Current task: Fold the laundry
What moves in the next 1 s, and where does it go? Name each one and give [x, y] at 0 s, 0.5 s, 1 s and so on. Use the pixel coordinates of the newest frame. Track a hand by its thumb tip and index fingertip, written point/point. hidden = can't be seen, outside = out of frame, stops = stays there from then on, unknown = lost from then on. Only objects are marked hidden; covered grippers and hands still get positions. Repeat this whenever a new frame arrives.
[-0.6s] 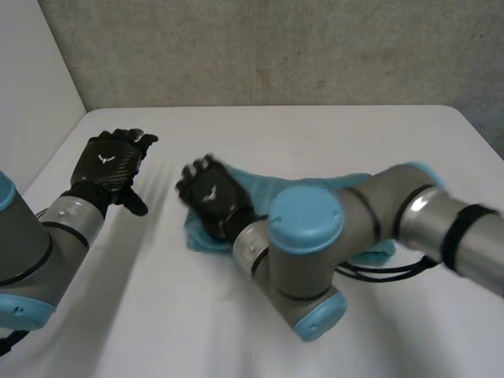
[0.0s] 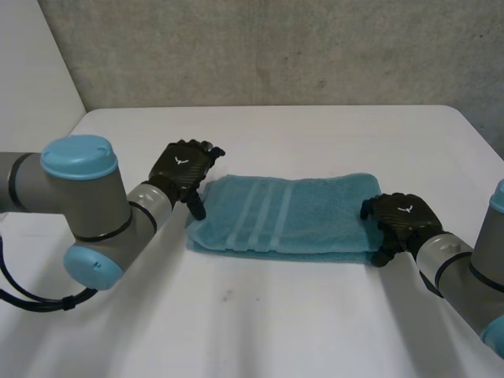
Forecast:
teal towel: [287, 217] [296, 216] [271, 220]
left robot hand: [200, 217]/[223, 154] [187, 238]/[208, 169] [192, 198]/[205, 125]
right robot hand: [376, 263]/[363, 216] [383, 198]/[364, 158] [307, 190]/[288, 125]

